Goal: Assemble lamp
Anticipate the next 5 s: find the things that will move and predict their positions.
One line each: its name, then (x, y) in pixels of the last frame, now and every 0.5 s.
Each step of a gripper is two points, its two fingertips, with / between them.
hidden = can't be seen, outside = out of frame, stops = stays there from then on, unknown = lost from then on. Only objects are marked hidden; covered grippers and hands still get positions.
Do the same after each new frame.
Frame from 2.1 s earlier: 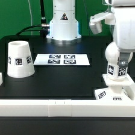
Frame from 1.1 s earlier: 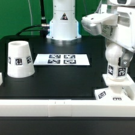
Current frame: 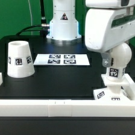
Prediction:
gripper: (110, 65)/(120, 58) (107, 64)/(124, 59) (104, 63)/(129, 60) (104, 61)/(130, 61) (104, 60)/(130, 62) (109, 59)/(129, 63) (116, 58)/(128, 65) (113, 57)/(132, 64) (109, 58)/outside (106, 59)/outside (109, 59)/outside

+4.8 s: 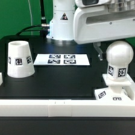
white lamp bulb: (119, 60) (119, 60) (119, 60) (119, 60) (119, 60) (119, 60) (118, 60) (117, 60) (117, 60) (117, 58) (110, 56)
white lamp base: (115, 91) (115, 91) (115, 91) (115, 91) (115, 91) (115, 91) (115, 91) (114, 91) (114, 91) (110, 88) (105, 88)
gripper: (107, 59)/outside (109, 60)/outside (113, 62)/(129, 53) (119, 64)/(122, 54) (126, 65)/(117, 54) (128, 64)/(113, 55) (125, 63)/(114, 56) (117, 64)/(116, 56) (112, 63)/(122, 56) (108, 60)/(126, 55) (103, 59)/(129, 56)

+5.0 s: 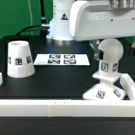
white lamp bulb: (110, 56) (107, 55) stops
gripper: (103, 59)/(129, 56) (100, 52)/(128, 49) (82, 33)/(109, 32) (83, 34)/(109, 32) (53, 31)/(78, 29) (52, 32)/(77, 30) (32, 31)/(55, 28) (32, 31)/(54, 29) (21, 36)/(42, 32) (19, 48)/(40, 43) (26, 49)/(35, 46)

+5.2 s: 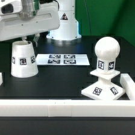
white lamp shade: (24, 60) (26, 55) (52, 39) (66, 22) (72, 16) (97, 5) (106, 21) (105, 35) (103, 44) (103, 57) (103, 58)
white lamp bulb: (107, 55) (107, 55) (107, 55) (107, 55) (107, 55) (107, 55) (107, 55) (106, 55) (104, 55) (102, 54) (102, 54)
white lamp base: (104, 86) (104, 86) (104, 86) (104, 86) (104, 86) (104, 86) (104, 86) (103, 86) (101, 86) (100, 85) (100, 85)
gripper: (28, 48)/(33, 47) (32, 43)/(34, 43) (61, 24)/(62, 24) (76, 4)/(78, 4) outside outside (120, 3)/(122, 3) (118, 19)/(120, 18) (115, 26)/(117, 25) (106, 28)/(121, 25) (101, 18)/(128, 12)

